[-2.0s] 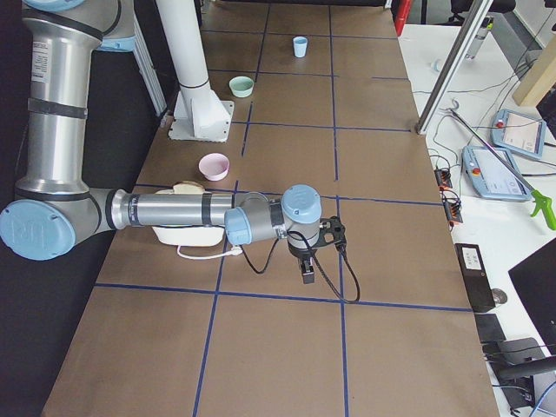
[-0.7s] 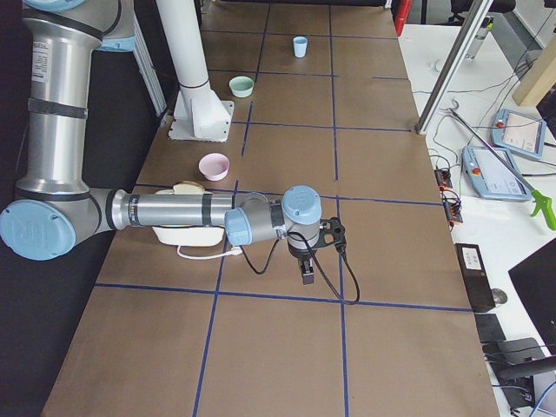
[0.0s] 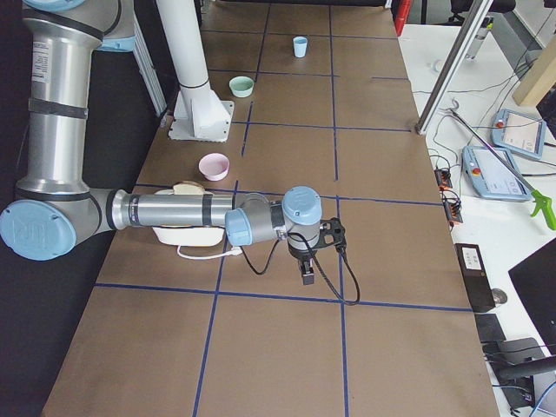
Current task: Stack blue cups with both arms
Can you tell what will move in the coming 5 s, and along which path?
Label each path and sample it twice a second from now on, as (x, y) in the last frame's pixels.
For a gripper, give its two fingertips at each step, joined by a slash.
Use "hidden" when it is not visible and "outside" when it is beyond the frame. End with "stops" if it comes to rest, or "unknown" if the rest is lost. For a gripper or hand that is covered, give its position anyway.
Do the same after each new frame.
light blue cup: (300, 47) (300, 47) (300, 47) (300, 47) (300, 47) (301, 48) (302, 48) (304, 63) (305, 88) (302, 100) (298, 113)
robot's left gripper: outside outside (305, 10)/(304, 16) (297, 25)/(297, 32) (295, 32)/(295, 39) (296, 35)/(296, 42) (297, 39)/(297, 43) (306, 53)/(307, 53) (301, 88)/(301, 88) (298, 104)/(298, 104) (295, 109)/(295, 109)

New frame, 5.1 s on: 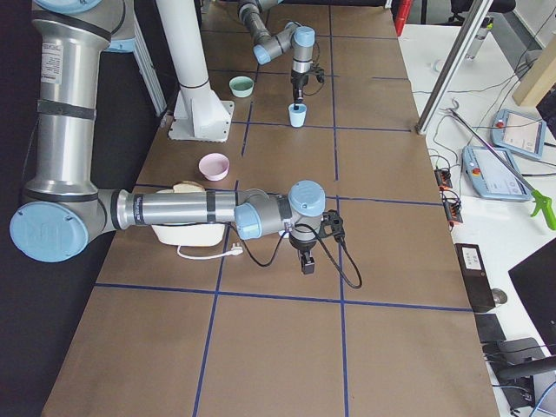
light blue cup: (285, 224) (285, 224) (285, 224) (285, 224) (285, 224) (285, 224) (286, 223) (287, 221) (290, 203) (295, 169) (301, 136)
robot's left gripper: (295, 109)/(295, 110) (295, 110)/(295, 112) (299, 96)/(302, 104) (307, 80)/(311, 87) (308, 78)/(312, 84) (308, 77)/(312, 83) (307, 76)/(311, 82) (307, 76)/(311, 82) (309, 72)/(314, 78) (311, 68)/(316, 73) (311, 68)/(316, 74)
robot's right gripper: (298, 242)/(305, 269) (297, 242)/(305, 268) (298, 231)/(303, 257) (299, 210)/(297, 233) (297, 211)/(294, 234) (293, 217)/(289, 240) (289, 221)/(286, 243) (287, 226)/(284, 242) (289, 210)/(289, 211) (301, 140)/(301, 141) (302, 111)/(302, 112)

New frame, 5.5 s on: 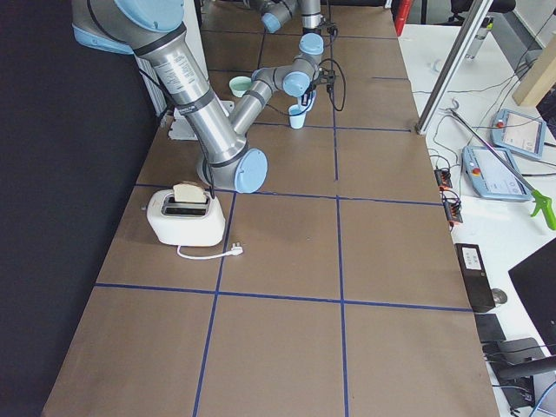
light blue cup: (307, 100) (304, 101) (301, 102) (299, 103) hidden hidden hidden hidden hidden (297, 113) (297, 113)
robot's left gripper: (311, 68)/(316, 74) (311, 68)/(316, 74) (311, 68)/(316, 74) (311, 68)/(316, 74) (311, 68)/(316, 74) (312, 67)/(315, 73) (316, 49)/(316, 57) (321, 20)/(317, 28) outside/(320, 7) outside/(317, 4) outside
robot's right gripper: (304, 105)/(304, 106) (301, 105)/(301, 106) (299, 106)/(299, 107) (298, 108)/(297, 108) (298, 104)/(297, 111) (298, 98)/(295, 116) (308, 127)/(307, 146) (316, 161)/(319, 182) (317, 207)/(323, 230) (315, 247)/(322, 274) (314, 256)/(320, 284)

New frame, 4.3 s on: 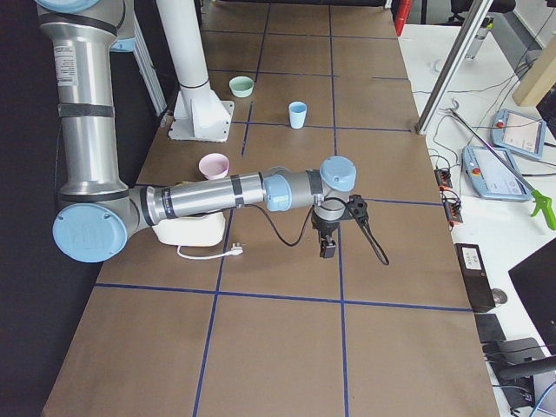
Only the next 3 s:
robot's left gripper: outside/(319, 4) outside/(319, 1) outside outside stops
robot's right gripper: (316, 230)/(323, 256) (314, 255)/(320, 282) stops

